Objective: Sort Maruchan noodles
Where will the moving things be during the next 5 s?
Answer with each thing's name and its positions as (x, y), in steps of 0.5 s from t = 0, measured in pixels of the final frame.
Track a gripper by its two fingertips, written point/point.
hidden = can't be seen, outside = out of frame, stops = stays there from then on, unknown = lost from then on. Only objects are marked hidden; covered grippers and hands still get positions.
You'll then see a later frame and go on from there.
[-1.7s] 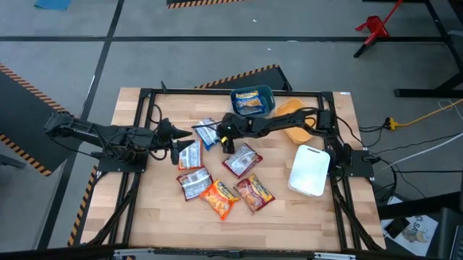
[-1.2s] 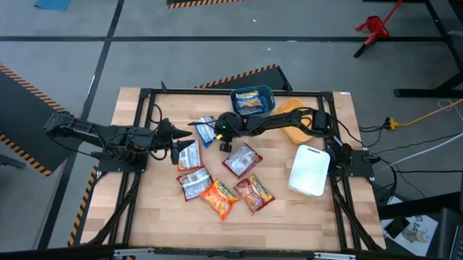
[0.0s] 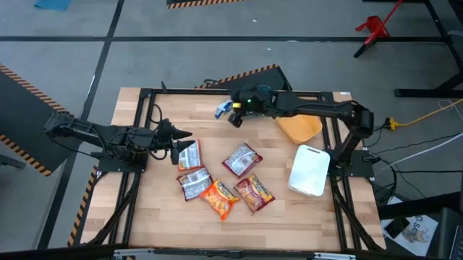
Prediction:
blue noodle packet: (227, 109) (250, 101) (252, 103) (252, 103) (251, 103) (251, 104) (250, 105) (249, 104) (250, 101) (252, 98) (256, 96)
robot's right gripper: (233, 101)/(233, 101) (265, 86)/(265, 86) (262, 88)/(262, 88) (257, 90)/(257, 90) (247, 90)/(247, 90) (243, 88)/(245, 81) (255, 109)/(257, 102) (259, 124)/(261, 117) (261, 126)/(262, 119) (258, 116)/(259, 109) (259, 116)/(260, 109)

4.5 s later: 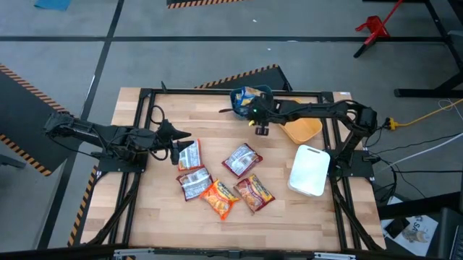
dark red noodle packet: (242, 160) (242, 160) (242, 160) (242, 160) (242, 160) (241, 160) (247, 152) (279, 111) (295, 107) (298, 113) (298, 115)
robot's right gripper: (258, 116)/(259, 109) (259, 116)/(260, 109) (265, 151)/(264, 143) (259, 167)/(257, 151) (256, 166)/(255, 152) (254, 157)/(254, 157) (257, 145)/(257, 145) (286, 108)/(286, 108) (304, 103)/(304, 103) (303, 104)/(303, 104) (298, 109)/(298, 109)

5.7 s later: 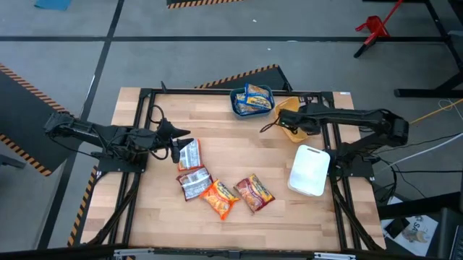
robot's right gripper: (311, 107)/(311, 107) (302, 117)/(302, 117) (292, 126)/(292, 118) (290, 127)/(292, 119) (300, 130)/(302, 122) (296, 130)/(298, 124) (293, 122)/(293, 121) (301, 117)/(305, 111) (308, 123)/(311, 117) (288, 136)/(291, 130) (272, 133)/(275, 128)

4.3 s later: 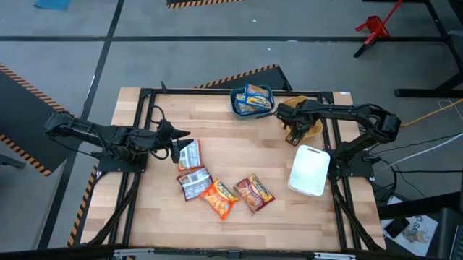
dark red and yellow noodle packet: (255, 193) (255, 193) (255, 193) (255, 193) (253, 192) (248, 189) (246, 184) (262, 151) (288, 116) (296, 116) (294, 121)
robot's right gripper: (299, 134)/(303, 129) (285, 125)/(289, 119) (268, 164)/(269, 158) (273, 197)/(272, 182) (266, 199)/(267, 183) (262, 193)/(263, 189) (260, 187)/(260, 187) (273, 148)/(273, 148) (302, 116)/(302, 116) (305, 118)/(305, 118) (302, 131)/(305, 130)

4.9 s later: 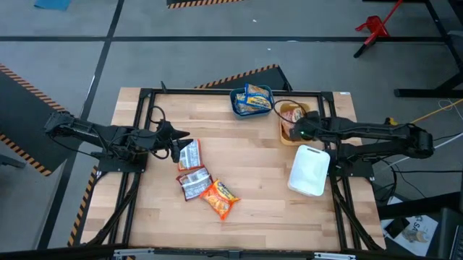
dark red noodle packet: (195, 183) (195, 183) (195, 183) (195, 183) (195, 183) (195, 183) (198, 182) (208, 175) (224, 166) (237, 159) (238, 159)
orange noodle packet: (220, 199) (220, 199) (220, 199) (220, 199) (220, 199) (220, 199) (220, 199) (223, 199) (228, 200) (231, 201) (231, 201)
robot's left gripper: (190, 134)/(193, 140) (190, 134)/(193, 140) (190, 134)/(193, 140) (190, 134)/(193, 140) (190, 142)/(193, 148) (184, 179)/(187, 184) (177, 188)/(182, 194) (205, 176)/(209, 182) (226, 166)/(230, 171) (224, 164)/(228, 169) (223, 151)/(228, 156)
robot's right gripper: (303, 129)/(304, 129) (299, 126)/(306, 124) (296, 117)/(300, 115) (306, 118)/(310, 116) (280, 117)/(284, 114) (265, 143)/(267, 139) (254, 151)/(256, 147) (248, 152)/(250, 148) (246, 164)/(247, 154) (251, 169)/(250, 153) (252, 166)/(252, 151)

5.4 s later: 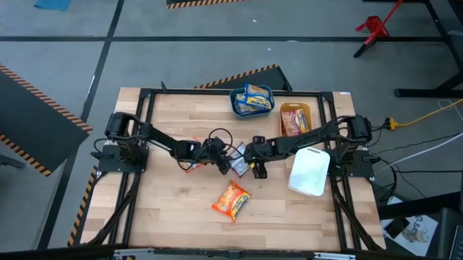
dark red noodle packet: (239, 160) (239, 160) (250, 143) (261, 125) (291, 110) (296, 112) (294, 113) (292, 113) (291, 113) (290, 113) (286, 113)
robot's left gripper: (227, 154)/(232, 159) (228, 155)/(232, 160) (229, 157)/(233, 162) (227, 152)/(230, 157) (225, 153)/(228, 158) (225, 154)/(228, 160) (224, 156)/(227, 162) (224, 156)/(227, 162) (242, 133)/(246, 136) (263, 122)/(268, 125) (271, 124)/(275, 127)
robot's right gripper: (251, 167)/(251, 152) (252, 163)/(252, 158) (255, 154)/(255, 154) (267, 134)/(267, 134) (306, 116)/(306, 116) (302, 122)/(303, 122) (295, 127)/(295, 127) (284, 132)/(291, 131) (288, 127)/(297, 125) (289, 126)/(299, 123) (297, 126)/(306, 123)

